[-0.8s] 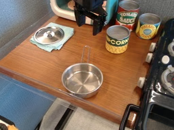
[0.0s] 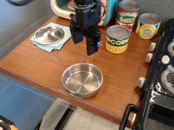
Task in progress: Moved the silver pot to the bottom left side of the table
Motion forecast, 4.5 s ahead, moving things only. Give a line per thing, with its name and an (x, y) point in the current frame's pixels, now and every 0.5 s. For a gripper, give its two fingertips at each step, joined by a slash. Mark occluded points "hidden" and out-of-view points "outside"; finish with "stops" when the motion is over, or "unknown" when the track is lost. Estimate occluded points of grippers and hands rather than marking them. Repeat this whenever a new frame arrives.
silver pot: (82, 80) (82, 80) (82, 79) (82, 79) (79, 67) (72, 53) (55, 51) (50, 54) (45, 57) (42, 60)
black robot gripper: (78, 43)/(91, 55) (78, 65)/(88, 83) (80, 83)/(87, 99) (85, 92)/(88, 98) (86, 78)/(89, 80) (82, 60)/(85, 62) (66, 55)/(70, 57) (60, 54)/(66, 56) (54, 53)/(62, 55) (50, 53)/(58, 55)

